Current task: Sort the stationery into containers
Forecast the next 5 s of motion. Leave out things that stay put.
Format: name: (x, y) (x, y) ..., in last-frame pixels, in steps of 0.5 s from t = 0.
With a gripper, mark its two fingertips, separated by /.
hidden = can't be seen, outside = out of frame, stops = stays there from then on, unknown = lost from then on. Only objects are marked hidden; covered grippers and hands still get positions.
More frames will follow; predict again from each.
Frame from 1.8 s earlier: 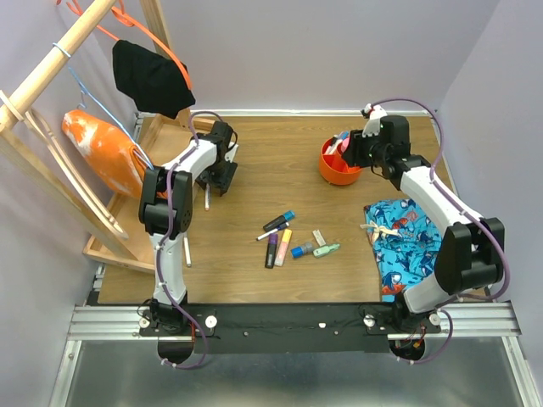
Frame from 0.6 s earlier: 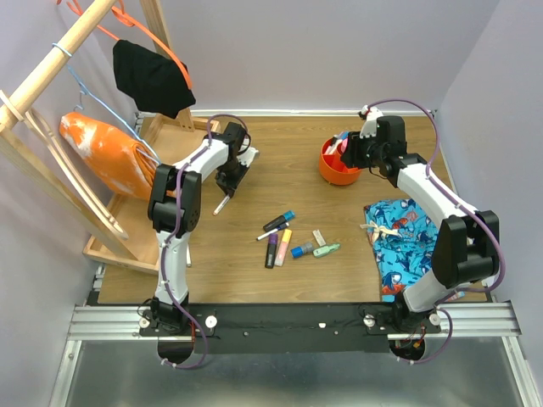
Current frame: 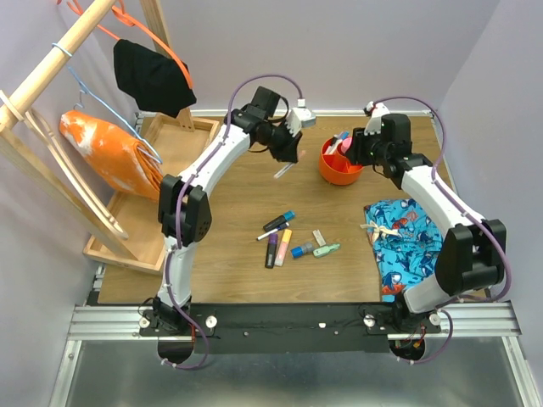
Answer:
white pen with peach cap: (289, 165) (329, 135) (338, 142) (337, 138) (333, 143) stops
white pen with grey cap: hidden hidden (187, 248) (187, 248) (187, 248) hidden (187, 248) (187, 248) (187, 248) (192, 248) (204, 247)
robot's left gripper: (295, 159)/(295, 159) (334, 125)/(334, 125) (345, 133)/(345, 133) (342, 130)/(342, 130) (336, 134)/(339, 139) (310, 137)/(317, 146) (245, 182)/(256, 192) (187, 240)/(199, 247) (182, 248)/(193, 254) (189, 253)/(200, 259) (204, 247)/(214, 255)
robot's right gripper: (346, 153)/(356, 152) (348, 149)/(370, 145) (349, 149)/(371, 146) (348, 151)/(370, 148) (347, 153)/(368, 150) (345, 150)/(366, 147) (340, 156)/(360, 153) (336, 159)/(354, 157) stops

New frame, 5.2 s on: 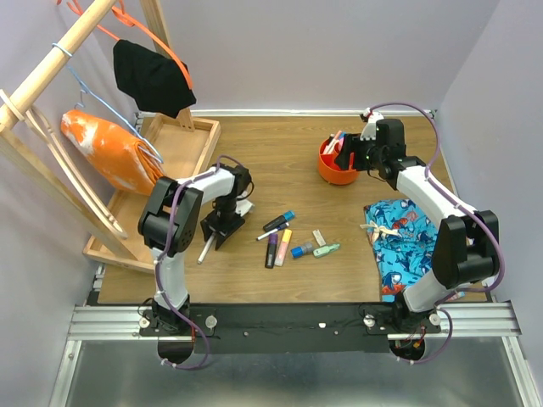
white pen with grey cap: (208, 247) (209, 248) (263, 183) (294, 154) (310, 147) (327, 141) stops
robot's left gripper: (209, 241)/(218, 248) (215, 241)/(216, 242) (254, 189)/(254, 189) (317, 139)/(317, 139) (335, 124)/(335, 124) (332, 133)/(332, 133) (330, 137)/(330, 137) (324, 143)/(326, 146) (315, 129)/(322, 138) (279, 203)/(281, 208) (284, 224)/(286, 227)
robot's right gripper: (336, 160)/(354, 159) (336, 160)/(354, 159) (340, 159)/(358, 156) (348, 152)/(368, 150) (351, 151)/(370, 149) (351, 151)/(371, 150) (350, 152)/(370, 151) (350, 152)/(370, 151) (349, 151)/(368, 150) (342, 160)/(360, 159) (342, 170)/(358, 169)

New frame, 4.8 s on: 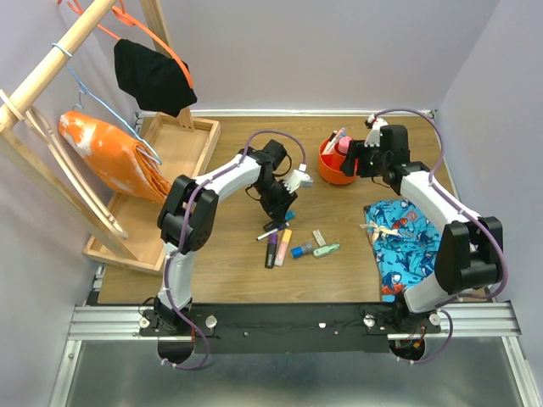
white pen with dark blue cap: (273, 231) (273, 231) (273, 231) (273, 227) (283, 207) (307, 173) (331, 140) (331, 140) (329, 143) stops
robot's left gripper: (281, 221)/(283, 224) (283, 222)/(287, 228) (282, 222)/(286, 227) (282, 221)/(283, 224) (313, 176)/(313, 176) (326, 140)/(326, 140) (341, 118)/(341, 118) (335, 130)/(335, 130) (330, 137)/(331, 138) (323, 134)/(328, 142) (286, 169)/(292, 178)
robot's right gripper: (341, 167)/(357, 166) (343, 171)/(359, 170) (343, 170)/(359, 169) (343, 170)/(359, 169) (343, 168)/(360, 167) (345, 164)/(362, 163) (347, 163)/(364, 162) (347, 159)/(365, 158) (347, 160)/(365, 158) (347, 159)/(365, 157) (344, 172)/(361, 166)

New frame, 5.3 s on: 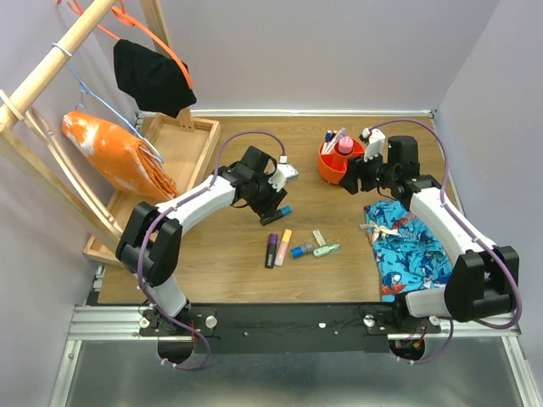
black highlighter with blue cap: (276, 215) (276, 215) (279, 212) (312, 174) (338, 143) (336, 145) (333, 151) (331, 157) stops
robot's left gripper: (268, 207)/(274, 215) (280, 204)/(286, 213) (283, 213)/(285, 217) (308, 170)/(310, 174) (343, 137)/(344, 141) (340, 136)/(342, 140) (338, 141)/(340, 145) (330, 141)/(335, 153) (298, 161)/(306, 168) (259, 242)/(271, 249) (265, 240)/(277, 246)
robot's right gripper: (340, 182)/(355, 175) (340, 179)/(355, 172) (342, 176)/(357, 169) (353, 169)/(370, 165) (361, 160)/(380, 158) (365, 161)/(384, 159) (363, 164)/(382, 162) (362, 161)/(381, 159) (358, 155)/(376, 154) (353, 157)/(370, 157) (351, 160)/(368, 160)

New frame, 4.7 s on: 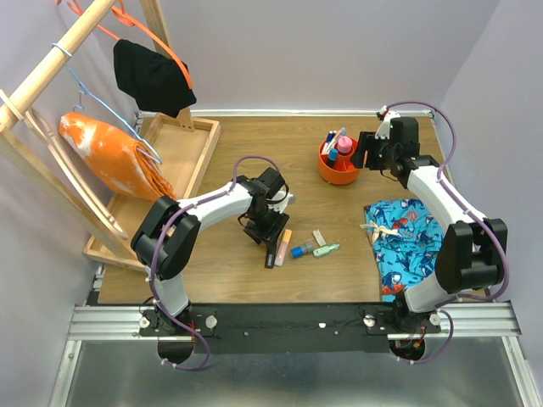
black highlighter with purple cap: (271, 251) (271, 251) (271, 251) (267, 250) (266, 247) (312, 159) (344, 146) (340, 153) (341, 158) (342, 163) (343, 165)
robot's left gripper: (261, 243)/(273, 250) (267, 239)/(279, 245) (267, 242)/(277, 247) (267, 243)/(274, 246) (272, 242)/(275, 244) (319, 152)/(321, 154) (346, 138)/(348, 141) (344, 146)/(346, 149) (337, 150)/(339, 153) (314, 162)/(322, 172) (296, 201)/(304, 212)
robot's right gripper: (351, 159)/(369, 159) (351, 163)/(368, 163) (351, 167)/(368, 168) (350, 171)/(367, 171) (349, 164)/(367, 164) (352, 157)/(370, 157) (358, 155)/(376, 155) (358, 156)/(377, 155) (358, 158)/(377, 157) (358, 155)/(377, 154) (356, 161)/(374, 160)

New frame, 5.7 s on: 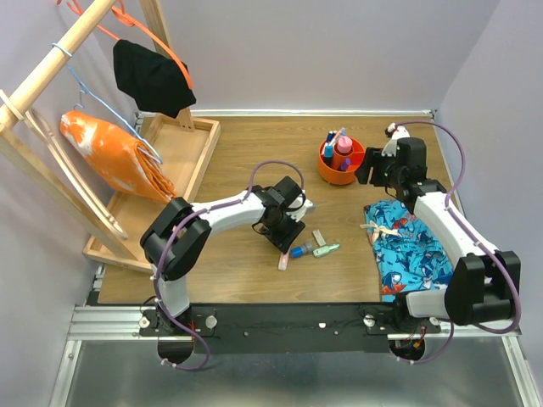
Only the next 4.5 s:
pink highlighter with yellow cap: (285, 252) (285, 252) (286, 253) (285, 254) (285, 253) (297, 222) (331, 154) (341, 150) (338, 154) (334, 163)
robot's left gripper: (276, 244)/(286, 253) (276, 240)/(287, 249) (279, 240)/(290, 248) (285, 247)/(296, 256) (286, 250)/(290, 253) (302, 208)/(305, 212) (332, 160)/(335, 163) (342, 135)/(345, 139) (339, 147)/(342, 151) (330, 155)/(336, 166)
robot's right gripper: (356, 172)/(374, 172) (358, 172)/(376, 172) (358, 175)/(376, 175) (358, 179)/(376, 180) (358, 184)/(376, 185) (360, 167)/(379, 167) (366, 163)/(386, 162) (369, 165)/(389, 164) stops

